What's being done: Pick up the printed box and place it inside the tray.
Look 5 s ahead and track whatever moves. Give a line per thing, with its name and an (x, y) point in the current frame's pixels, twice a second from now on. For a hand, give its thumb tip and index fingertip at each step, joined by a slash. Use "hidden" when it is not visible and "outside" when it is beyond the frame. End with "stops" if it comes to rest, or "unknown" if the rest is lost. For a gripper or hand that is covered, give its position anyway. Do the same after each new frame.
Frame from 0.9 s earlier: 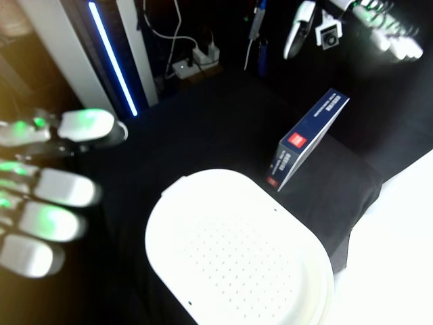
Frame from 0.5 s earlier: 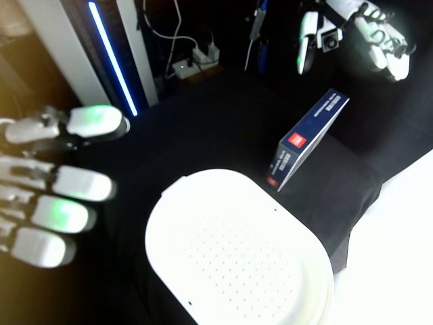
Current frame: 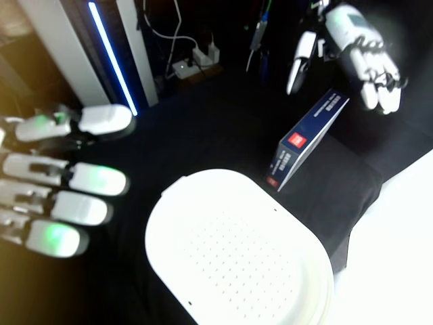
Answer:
printed calculator box: (306, 139) (306, 139) (303, 138) (301, 137) (295, 118) (285, 93) (261, 107) (248, 116) (250, 119) (259, 124) (231, 156)
left robot hand: (126, 129)/(132, 116) (124, 127)/(132, 115) (126, 128)/(134, 117) (128, 128)/(136, 120) (152, 129)/(180, 117) (196, 127)/(251, 111) (210, 121)/(281, 105) (220, 119)/(298, 101) (235, 122)/(260, 129) (237, 125)/(257, 136) (212, 143)/(233, 156)
right robot hand: (290, 93)/(371, 108) (273, 112)/(348, 150) (281, 115)/(333, 147) (289, 117)/(318, 143) (292, 94)/(311, 119) (290, 62)/(306, 89) (269, 76)/(282, 109) (260, 83)/(276, 116) (261, 88)/(271, 122) (212, 58)/(329, 89) (223, 34)/(361, 67)

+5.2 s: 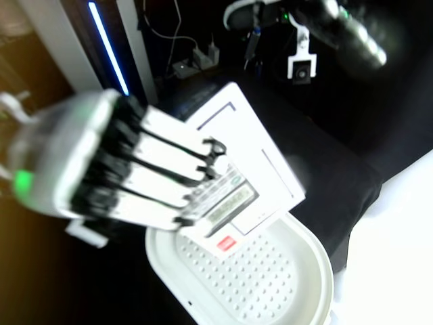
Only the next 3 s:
printed calculator box: (220, 169) (216, 185) (212, 209) (226, 246) (228, 248) (230, 250) (231, 251)
left robot hand: (202, 150)/(223, 165) (208, 154)/(231, 165) (208, 162)/(233, 173) (229, 146)/(302, 127) (225, 133)/(296, 111) (222, 120)/(291, 95) (220, 112)/(288, 86)
right robot hand: (227, 24)/(374, 58) (234, 23)/(371, 49) (237, 24)/(363, 57) (242, 30)/(361, 61) stops

